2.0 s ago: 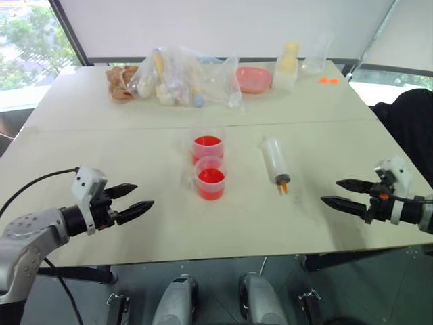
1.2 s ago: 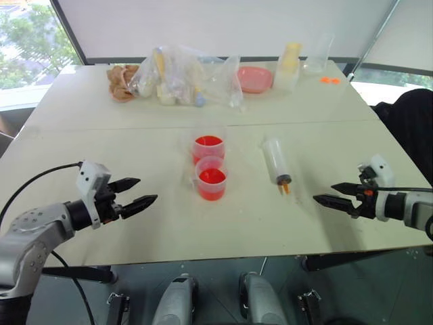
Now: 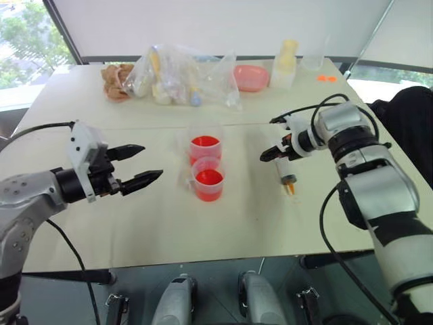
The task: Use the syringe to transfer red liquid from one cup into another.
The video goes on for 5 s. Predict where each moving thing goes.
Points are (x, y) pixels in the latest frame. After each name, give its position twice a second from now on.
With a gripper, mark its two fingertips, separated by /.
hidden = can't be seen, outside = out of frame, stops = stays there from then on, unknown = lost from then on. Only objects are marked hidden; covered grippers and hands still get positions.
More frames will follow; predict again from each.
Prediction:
clear syringe with orange tip: (281, 160) (248, 112) (214, 63) (203, 64) (196, 84) (197, 89) (196, 98) (198, 104) stops
left gripper: (145, 148)/(164, 171) (138, 105)/(158, 129) (131, 63)/(153, 88) (148, 34)/(169, 63) (168, 21)/(188, 52) (173, 14)/(193, 50) (184, 22)/(201, 59) (202, 58)/(201, 66) (199, 58)/(198, 66) (199, 55)/(198, 64) (199, 52)/(198, 61)
right gripper: (260, 159)/(267, 154) (227, 105)/(244, 101) (195, 51)/(222, 47) (184, 55)/(213, 49) (179, 76)/(206, 71) (181, 81)/(206, 78) (181, 90)/(205, 87) (183, 97)/(206, 94) (183, 101)/(206, 97) (186, 102)/(208, 98) (187, 103)/(210, 100)

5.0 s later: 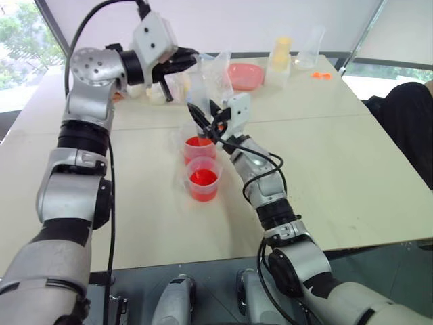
clear syringe with orange tip: (200, 102) (194, 100) (201, 69) (205, 70) (200, 108) (201, 107) (203, 108) (203, 110) (202, 115) (205, 120) (210, 104)
left gripper: (199, 52)/(198, 61) (176, 36)/(189, 61) (130, 85)/(148, 101) (141, 88)/(159, 105) (156, 60)/(174, 82) (176, 26)/(196, 55) (189, 39)/(203, 63) (200, 51)/(205, 65) (204, 64)/(204, 72) (203, 73)/(205, 85) (189, 66)/(201, 99)
right gripper: (187, 103)/(210, 100) (181, 102)/(203, 97) (186, 68)/(212, 66) (187, 63)/(217, 64) (184, 108)/(212, 106) (185, 107)/(213, 104) (187, 108)/(214, 106) (187, 111)/(213, 108) (186, 114)/(212, 111) (189, 113)/(215, 109) (193, 99)/(221, 93)

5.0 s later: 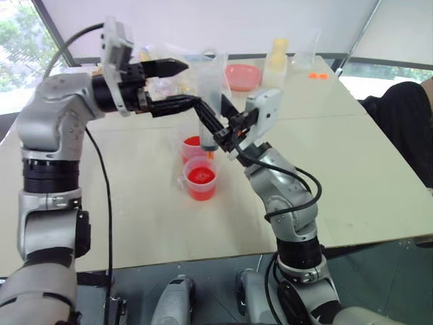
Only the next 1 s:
clear syringe with orange tip: (210, 104) (283, 91) (281, 149)
left gripper: (189, 66)/(201, 99) (168, 131)/(183, 155) (179, 137)/(196, 163)
right gripper: (193, 99)/(221, 93) (270, 79)/(280, 75) (267, 142)/(274, 139)

